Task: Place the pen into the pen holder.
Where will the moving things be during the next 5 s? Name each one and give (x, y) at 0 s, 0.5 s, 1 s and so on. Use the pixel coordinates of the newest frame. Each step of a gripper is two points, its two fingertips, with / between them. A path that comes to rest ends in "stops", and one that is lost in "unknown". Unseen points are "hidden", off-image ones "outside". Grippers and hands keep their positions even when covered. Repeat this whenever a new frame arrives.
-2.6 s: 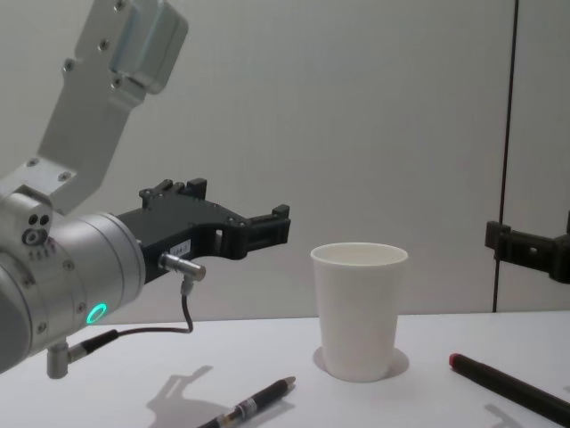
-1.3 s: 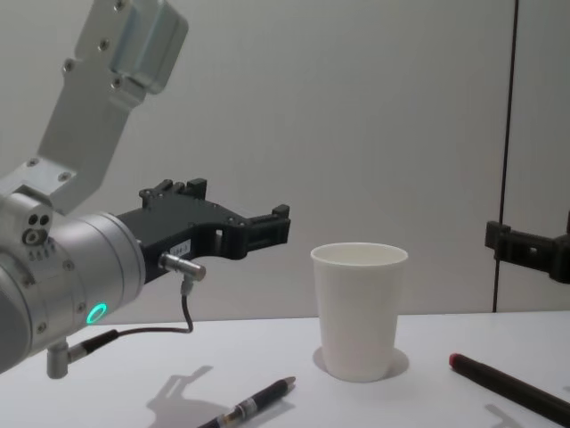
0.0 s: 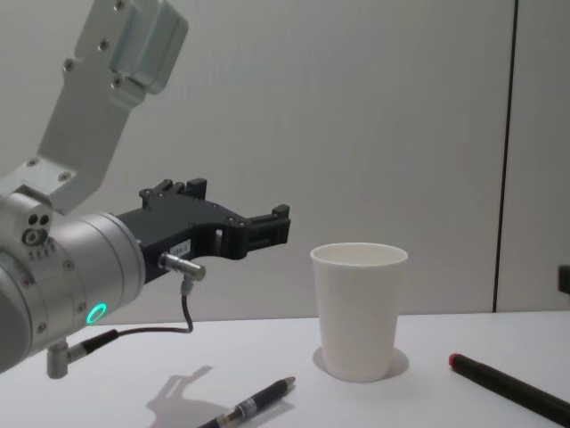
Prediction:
black marker with red ends: (518, 392) (518, 392) (518, 392) (518, 392) (518, 392) (519, 393) (519, 394) (526, 393) (530, 378) (533, 360) (525, 321)
right gripper: (565, 277)/(568, 262) (568, 302)/(568, 284) (525, 331)/(568, 309) (493, 367)/(566, 346) (487, 390)/(559, 368) (486, 398)/(553, 377) (489, 398)/(546, 380) (509, 391)/(534, 381) (515, 374)/(533, 366) (516, 355)/(535, 347) (508, 313)/(528, 306)

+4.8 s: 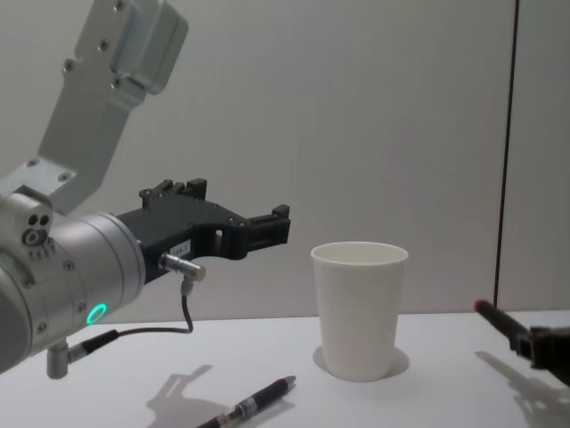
black marker with red ends: (534, 349) (512, 279) (468, 192) (400, 116) (380, 136) (360, 155) (340, 175) (330, 187) (332, 229) (333, 271) (334, 288)
right gripper: (517, 343)/(536, 335) (494, 268)/(515, 261) (452, 184)/(473, 177) (387, 110)/(408, 101) (368, 129)/(388, 121) (348, 148)/(368, 141) (328, 168)/(347, 160) (319, 180)/(338, 173) (313, 175)/(350, 163) (306, 170)/(362, 152) (331, 170)/(396, 152)

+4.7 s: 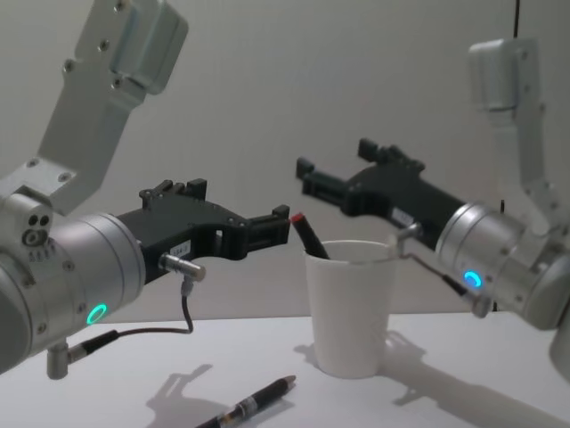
left gripper: (199, 187)/(282, 215) (199, 187)/(282, 215) (199, 187)/(282, 215) (199, 187)/(282, 215) (199, 187)/(282, 215) (198, 189)/(281, 216) (196, 193)/(279, 219) (190, 204)/(273, 228) (171, 238)/(251, 265) (189, 279)/(267, 306) (191, 301)/(268, 330)
right gripper: (304, 168)/(367, 148) (349, 172)/(416, 155) (394, 175)/(464, 162) (439, 179)/(513, 169) (469, 209)/(548, 196) (488, 228)/(568, 214) (491, 230)/(568, 218) stops

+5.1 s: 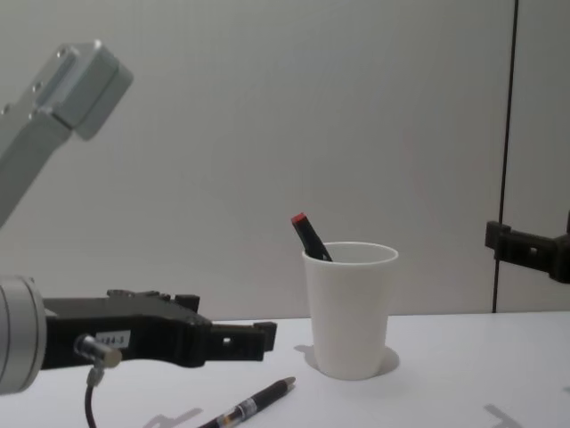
black ballpoint pen with silver tip: (236, 415) (236, 415) (236, 415) (236, 415) (236, 415) (236, 415) (236, 415) (236, 415) (236, 415) (237, 419) (227, 388)
left gripper: (191, 304)/(268, 334) (176, 334)/(256, 370) (174, 363)/(253, 401) (177, 381)/(256, 419) (181, 390)/(259, 426) (183, 395)/(261, 426) (185, 400)/(261, 426) (190, 403)/(262, 426) (201, 408)/(254, 426) (213, 414)/(237, 426) (208, 385)/(226, 394)

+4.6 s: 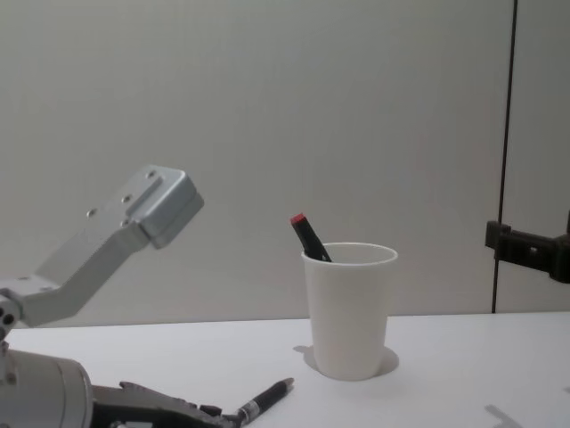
black ballpoint pen with silver tip: (238, 420) (224, 380) (211, 341) (200, 245) (188, 149) (231, 107) (305, 118) (357, 144) (375, 155) (381, 158) (383, 159)
left gripper: (216, 416)/(233, 426) (207, 377)/(224, 386) (198, 339)/(215, 345) (188, 246)/(203, 250) (179, 154)/(191, 155) (221, 114)/(233, 114) (291, 127)/(304, 127) (341, 151)/(354, 154) (359, 162)/(372, 165) (365, 165)/(377, 168) (367, 166)/(379, 169)
right gripper: (493, 233)/(568, 220) (493, 233)/(568, 220) (493, 233)/(568, 220) (493, 233)/(568, 220) (493, 233)/(568, 220) (493, 233)/(568, 220) (493, 233)/(568, 220) (493, 233)/(568, 220) (489, 224)/(567, 215) (487, 188)/(562, 197) (490, 122)/(549, 160)

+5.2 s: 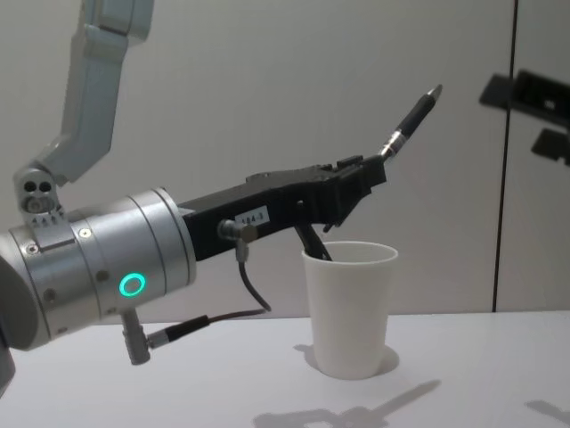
black ballpoint pen with silver tip: (383, 159) (383, 159) (383, 159) (383, 159) (383, 159) (383, 159) (383, 159) (384, 161) (390, 156) (398, 148) (413, 132)
left gripper: (367, 166)/(379, 169) (367, 166)/(379, 169) (367, 166)/(379, 169) (367, 166)/(379, 169) (367, 166)/(379, 169) (367, 166)/(379, 169) (367, 167)/(379, 170) (358, 166)/(384, 169) (347, 166)/(395, 169) (336, 167)/(407, 170) (332, 167)/(412, 170)
right gripper: (491, 91)/(542, 143) (468, 35)/(503, 114) (421, 51)/(455, 132) (388, 72)/(424, 151) (376, 88)/(409, 155) (371, 99)/(396, 148) (378, 115)/(391, 137) (381, 120)/(391, 136) (387, 114)/(396, 130) (394, 107)/(403, 123) (406, 91)/(417, 105)

